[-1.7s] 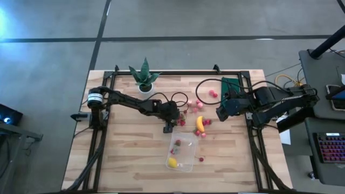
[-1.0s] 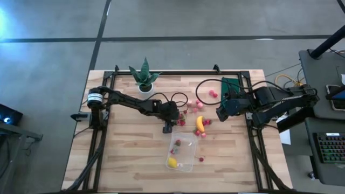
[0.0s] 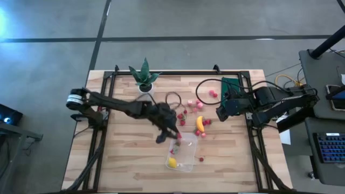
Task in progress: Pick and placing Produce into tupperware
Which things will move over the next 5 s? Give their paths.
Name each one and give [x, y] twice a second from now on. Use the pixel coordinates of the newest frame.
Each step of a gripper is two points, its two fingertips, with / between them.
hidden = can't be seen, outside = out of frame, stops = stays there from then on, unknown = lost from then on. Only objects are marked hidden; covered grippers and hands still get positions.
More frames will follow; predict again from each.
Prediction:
red strawberry: [178, 136] [188, 147] [187, 144] stops
red strawberry: [181, 116] [181, 116] [181, 116] [181, 116] [181, 116] [181, 116] [181, 116] [181, 114] [181, 122] [181, 140] [181, 157]
robot's left gripper: [179, 134]/[178, 139] [181, 139]/[180, 146] [181, 128]/[180, 136] [181, 114]/[182, 119] [183, 110]/[183, 116] [181, 112]/[181, 118] [182, 113]/[182, 119] [182, 113]/[182, 117] [184, 124]/[183, 129] [181, 141]/[181, 146] [183, 124]/[184, 132]

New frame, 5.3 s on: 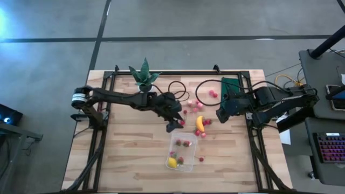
dark red cherry: [201, 160] [201, 160] [201, 160] hidden hidden hidden [202, 150] [189, 154] [189, 160] stops
robot's left gripper: [182, 120]/[183, 127] [178, 121]/[179, 129] [171, 124]/[172, 132] [169, 124]/[170, 132] [169, 124]/[169, 132] [169, 124]/[169, 132] [169, 122]/[169, 130] [168, 121]/[168, 129] stops
robot's right gripper: [217, 111]/[224, 106] [215, 144]/[218, 135] [204, 162]/[207, 152] [201, 164]/[203, 154] [199, 162]/[201, 156] [202, 161]/[203, 158] [203, 154]/[203, 152] [190, 156]/[191, 151] [205, 143]/[208, 134] [205, 138]/[208, 130] [203, 139]/[205, 131]

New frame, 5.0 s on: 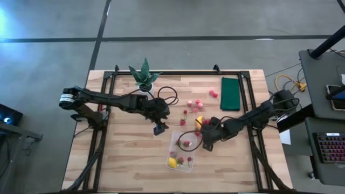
yellow lemon: [172, 162] [172, 162] [172, 162] [172, 162] [172, 162] [172, 162] [172, 162] [172, 163] [174, 163] [182, 162] [189, 161]
red strawberry: [181, 161] [181, 161] [181, 161] [181, 161] [181, 161] [181, 161] [181, 161] [181, 161] [182, 161] [188, 159] [194, 155]
dark red cherry: [189, 160] [189, 160] [189, 160] [189, 160] [189, 160] [189, 160] [189, 160] [189, 160] [190, 161] [192, 164] [192, 166]
small pink peach: [203, 135] [203, 135] [195, 140] [187, 144] [178, 148] [178, 149] [179, 149] [179, 150] [179, 150] [182, 150] [182, 150]
robot's left gripper: [167, 119]/[169, 127] [168, 119]/[169, 127] [168, 119]/[169, 127] [167, 119]/[168, 128] [169, 119]/[169, 128] [178, 112]/[179, 120] [183, 115]/[184, 123] [185, 119]/[186, 127] [185, 120]/[185, 126] [183, 120]/[184, 125] [183, 120]/[181, 125]
robot's right gripper: [203, 139]/[205, 131] [203, 137]/[205, 133] [201, 136]/[202, 134] [190, 144]/[191, 141] [189, 146]/[191, 138] [204, 128]/[210, 121] [209, 126]/[216, 120] stops

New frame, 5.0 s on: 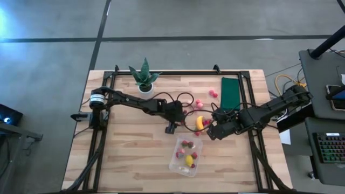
red strawberry: [182, 122] [182, 122] [182, 122] [182, 122] [182, 122] [182, 122] [182, 123] [182, 123] [182, 123] [184, 119] [184, 143]
robot's left gripper: [183, 120]/[181, 125] [185, 119]/[184, 124] [185, 107]/[185, 114] [189, 103]/[189, 112] [183, 118]/[179, 126] [184, 119]/[180, 127] [186, 118]/[182, 126] [185, 121]/[181, 128] [185, 121]/[183, 125] [186, 117]/[185, 121] [187, 140]/[185, 144]
robot's right gripper: [209, 126]/[215, 120] [209, 126]/[215, 120] [209, 126]/[216, 120] [210, 126]/[217, 119] [211, 128]/[217, 121] [211, 128]/[218, 121] [213, 125]/[219, 119] [214, 121]/[221, 115] stops

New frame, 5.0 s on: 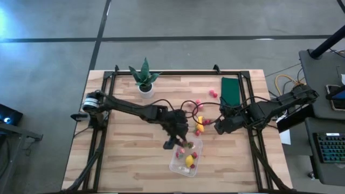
red strawberry: [184, 143] [184, 152] stops
red strawberry: [209, 122] [209, 122] [209, 122] [209, 122] [208, 121] [208, 121] [208, 121] [208, 122] [207, 121] [202, 125] [190, 142]
robot's left gripper: [187, 140]/[185, 144] [186, 146]/[184, 153] [182, 115]/[181, 124] [173, 110]/[173, 118] [171, 109]/[171, 117] stops
robot's right gripper: [215, 121]/[222, 115] [217, 125]/[225, 118] [216, 123]/[223, 116] [211, 124]/[216, 116] [210, 124]/[214, 116] [208, 123]/[212, 115] [207, 124]/[209, 115] [206, 126]/[208, 117] [208, 124]/[209, 119] [205, 125]/[206, 120] [190, 145]/[192, 140]

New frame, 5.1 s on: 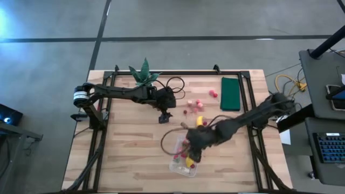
robot's left gripper: [173, 107]/[173, 115] [174, 108]/[173, 116] [184, 108]/[183, 116] [188, 107]/[187, 115] [187, 109]/[186, 115] [187, 111]/[186, 115] [190, 108]/[190, 112] [191, 114]/[191, 117] [192, 109]/[192, 116] stops
robot's right gripper: [189, 151]/[191, 144] [193, 132]/[200, 124] [214, 119]/[222, 114] [218, 118]/[227, 114] stops

